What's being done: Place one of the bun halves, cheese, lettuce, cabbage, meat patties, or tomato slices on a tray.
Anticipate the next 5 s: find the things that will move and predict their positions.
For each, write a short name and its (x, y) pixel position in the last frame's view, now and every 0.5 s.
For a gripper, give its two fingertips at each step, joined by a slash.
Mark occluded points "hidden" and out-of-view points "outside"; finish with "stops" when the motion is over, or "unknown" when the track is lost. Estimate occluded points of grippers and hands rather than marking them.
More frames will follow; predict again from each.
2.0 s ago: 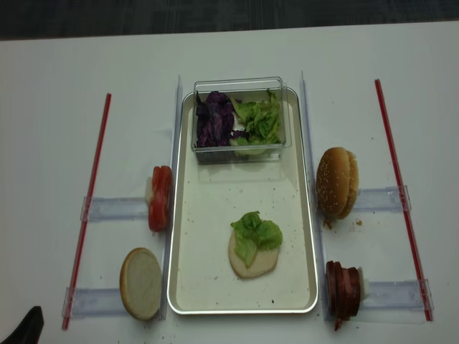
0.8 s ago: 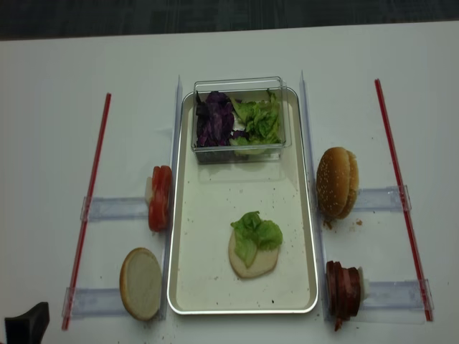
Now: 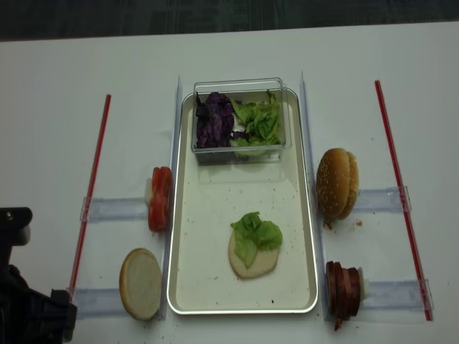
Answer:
black robot gripper: (7, 343)/(57, 343) (22, 278)/(73, 278) (36, 213)/(88, 212) (43, 181)/(95, 181) (59, 181)/(110, 180) (94, 184)/(146, 183) (128, 191)/(179, 189) (137, 195)/(186, 193) (145, 200)/(194, 197) (153, 203)/(195, 201) (159, 204)/(184, 204)

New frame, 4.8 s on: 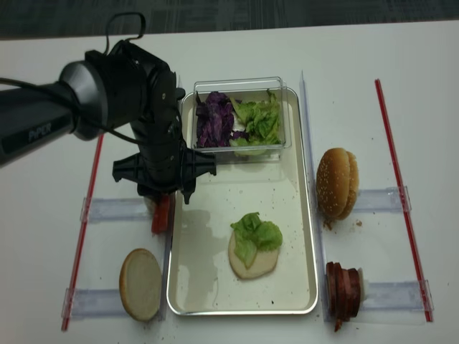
red tomato slice: (164, 199) (166, 200) (164, 198) (159, 192) (154, 186) (178, 195) (208, 206) (237, 217) (255, 219) (264, 224) (263, 232)
black robot gripper: (157, 204)/(186, 204) (162, 204)/(179, 204) (162, 202)/(172, 202) (155, 195)/(165, 195) (148, 188)/(159, 188) (174, 196)/(184, 195) (205, 207)/(215, 204) (237, 218)/(245, 213) (255, 221)/(263, 215) (264, 226)/(272, 220) (262, 235)/(269, 229)

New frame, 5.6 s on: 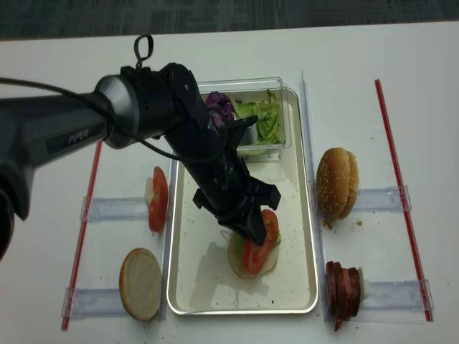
black robot gripper: (260, 244)/(267, 239) (235, 243)/(267, 246) (221, 242)/(267, 249) (214, 232)/(262, 241) (197, 213)/(249, 225) (181, 194)/(237, 208) (164, 180)/(221, 196) (147, 175)/(197, 188) (107, 166)/(156, 176) (32, 154)/(91, 157) (13, 153)/(75, 154)

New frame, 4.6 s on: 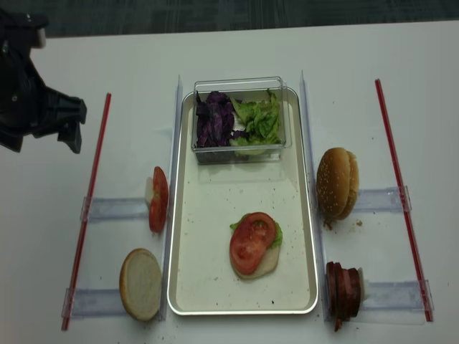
black robot gripper: (17, 151)/(77, 153) (12, 153)/(74, 155) (2, 141)/(66, 140) (0, 117)/(41, 118) (0, 211)/(50, 205) (0, 283)/(50, 278) (28, 298)/(43, 296) (28, 302)/(33, 301) (27, 303)/(32, 302) (34, 304)/(39, 303) (34, 304)/(39, 303)

